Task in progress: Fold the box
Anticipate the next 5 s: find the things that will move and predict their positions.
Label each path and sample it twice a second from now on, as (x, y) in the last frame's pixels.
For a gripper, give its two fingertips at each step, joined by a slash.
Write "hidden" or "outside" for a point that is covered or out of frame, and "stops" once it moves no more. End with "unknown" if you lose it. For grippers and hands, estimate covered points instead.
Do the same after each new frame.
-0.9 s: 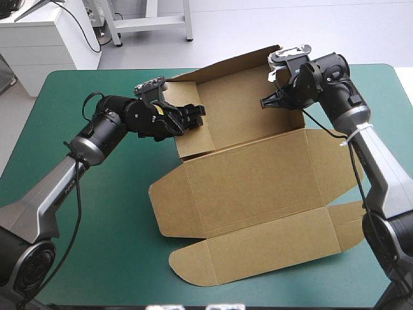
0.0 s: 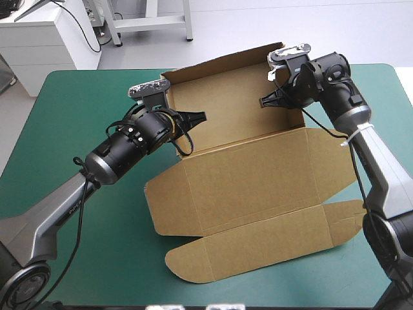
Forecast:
brown cardboard box: (249, 169) (240, 172) (235, 196) (233, 208) (233, 211) (233, 211) (233, 211) (233, 211) (278, 176) (334, 166) (352, 172)
left gripper: (180, 121)/(176, 121) (176, 122)/(172, 122) (180, 138)/(175, 138) (181, 150)/(176, 150) (185, 141)/(165, 137) (168, 126)/(146, 118) (132, 192)/(110, 178) (108, 242)/(92, 219) (106, 253)/(94, 227) stops
right gripper: (288, 100)/(292, 99) (286, 110)/(290, 110) (281, 141)/(286, 141) (278, 156)/(283, 156) (268, 148)/(292, 147) (276, 133)/(299, 131) (272, 146)/(295, 144) (274, 153)/(287, 152) (324, 118)/(329, 118) outside outside

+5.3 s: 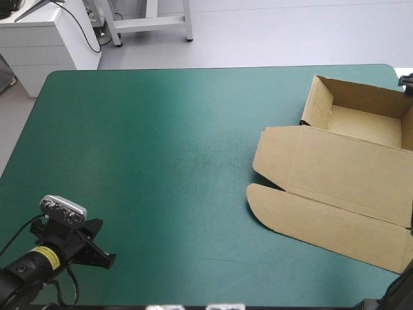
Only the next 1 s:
right gripper: (408, 96)/(412, 101) (321, 99)/(343, 84) (317, 154)/(333, 133)

